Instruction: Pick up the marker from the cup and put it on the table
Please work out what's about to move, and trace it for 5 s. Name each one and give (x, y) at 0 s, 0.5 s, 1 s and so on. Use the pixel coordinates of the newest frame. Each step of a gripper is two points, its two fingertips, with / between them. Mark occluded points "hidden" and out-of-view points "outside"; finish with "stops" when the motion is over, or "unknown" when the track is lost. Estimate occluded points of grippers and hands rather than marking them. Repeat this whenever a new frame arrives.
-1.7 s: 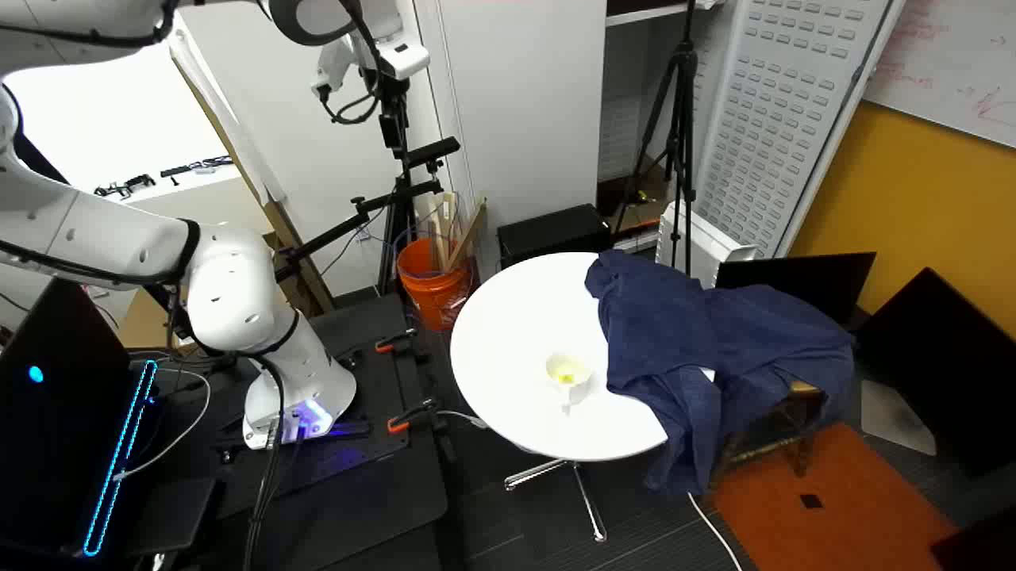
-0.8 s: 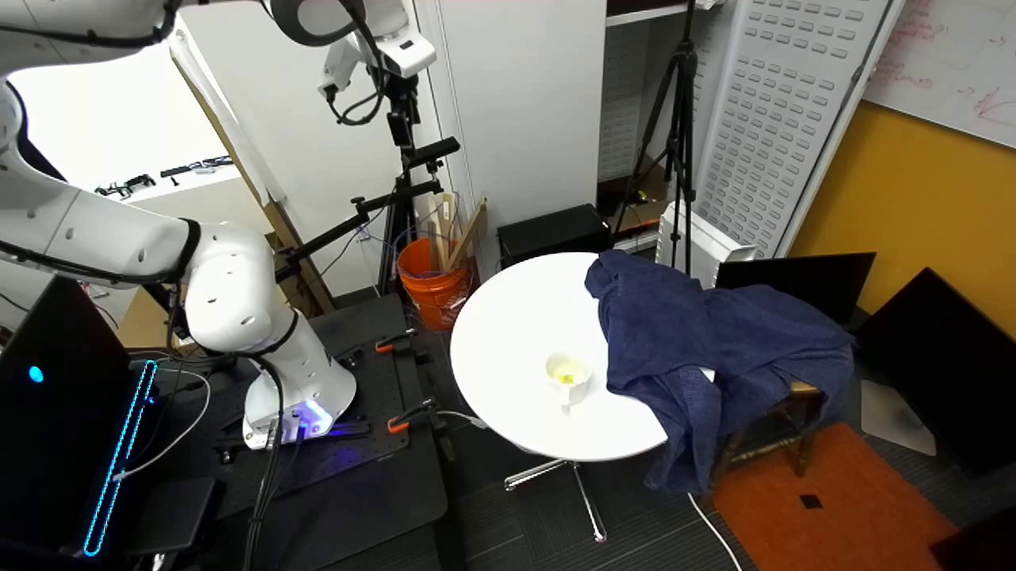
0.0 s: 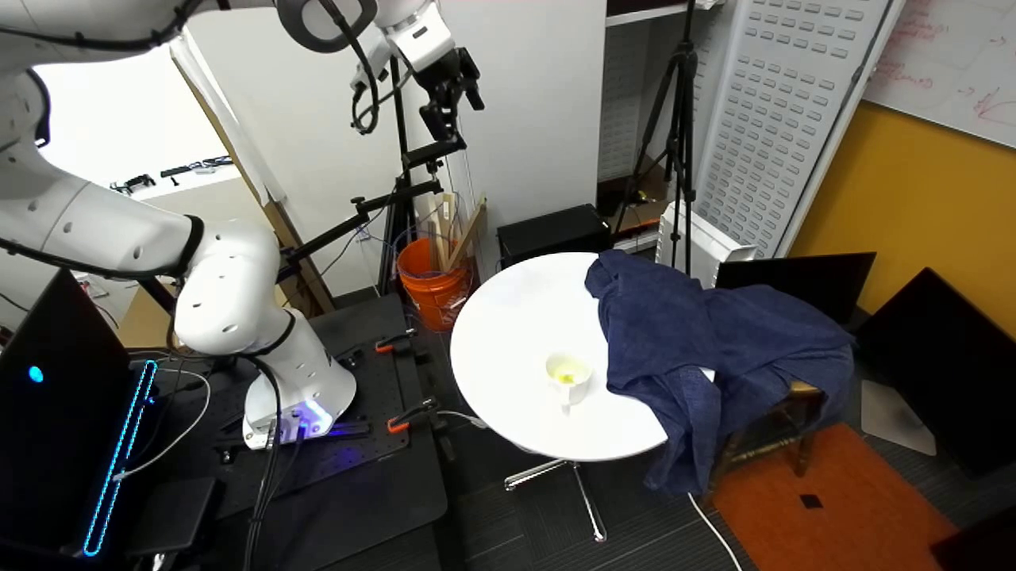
gripper: (464, 146)/(480, 109) (493, 151)/(520, 110) (518, 175)/(556, 135) (521, 205)/(568, 169) (518, 209)/(566, 175) (518, 229)/(567, 195) (524, 258)/(572, 228) (536, 286)/(582, 258) (541, 312)/(587, 288) (556, 328)/(601, 307) (557, 333)/(600, 313)

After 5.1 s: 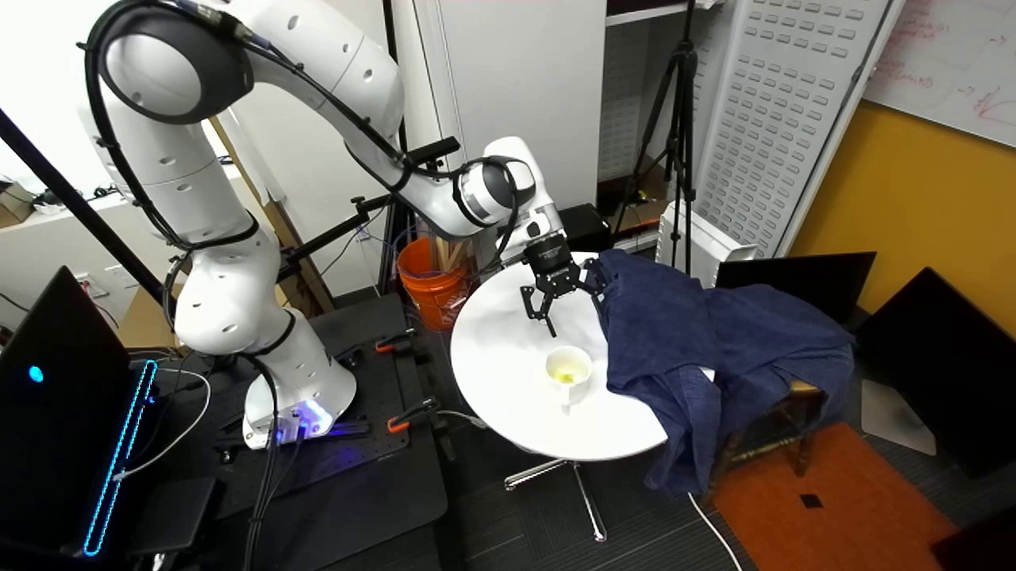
yellow marker: (568, 379) (568, 379) (568, 379) (568, 379) (568, 379) (569, 379) (570, 379) (572, 378) (572, 354) (573, 330) (572, 305)
gripper: (557, 334)/(600, 315) (551, 346)/(594, 330) (554, 357)/(585, 347) (554, 366)/(586, 355) (557, 373)/(585, 364) (564, 379)/(582, 374) (568, 381)/(583, 376) (573, 378)/(582, 375) (574, 359)/(584, 355) (569, 330)/(580, 327) (571, 303)/(581, 298)

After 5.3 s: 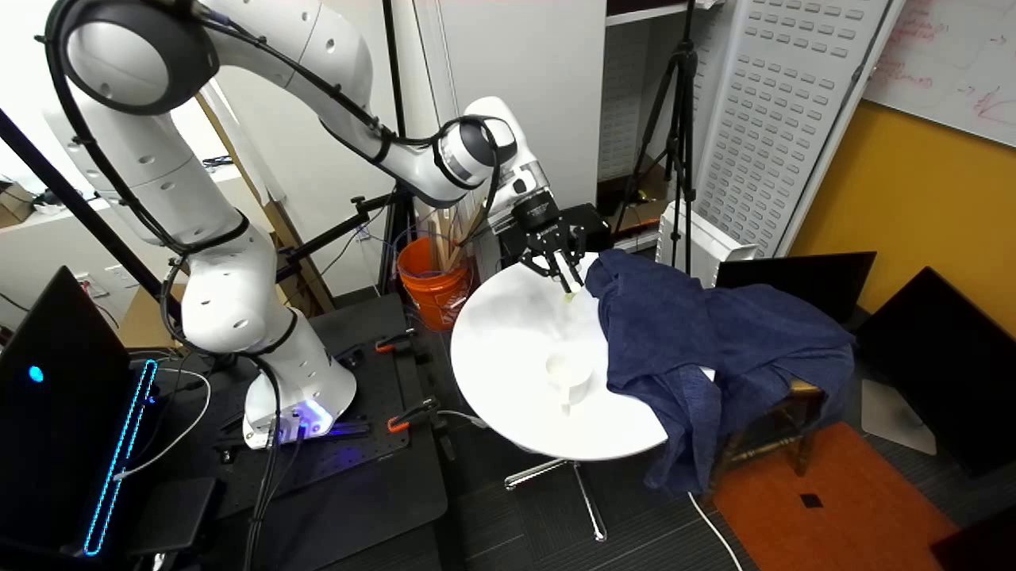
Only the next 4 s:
yellow marker: (571, 292) (566, 268) (557, 251) (547, 244) (537, 250) (527, 258) (531, 269) (535, 280) (535, 297)
gripper: (571, 291)/(580, 285) (565, 266)/(574, 261) (559, 249)/(566, 243) (551, 244)/(558, 239) (541, 256)/(548, 252) (534, 264)/(540, 261) (541, 276)/(547, 272) (544, 282)/(550, 278) (538, 284)/(559, 270)

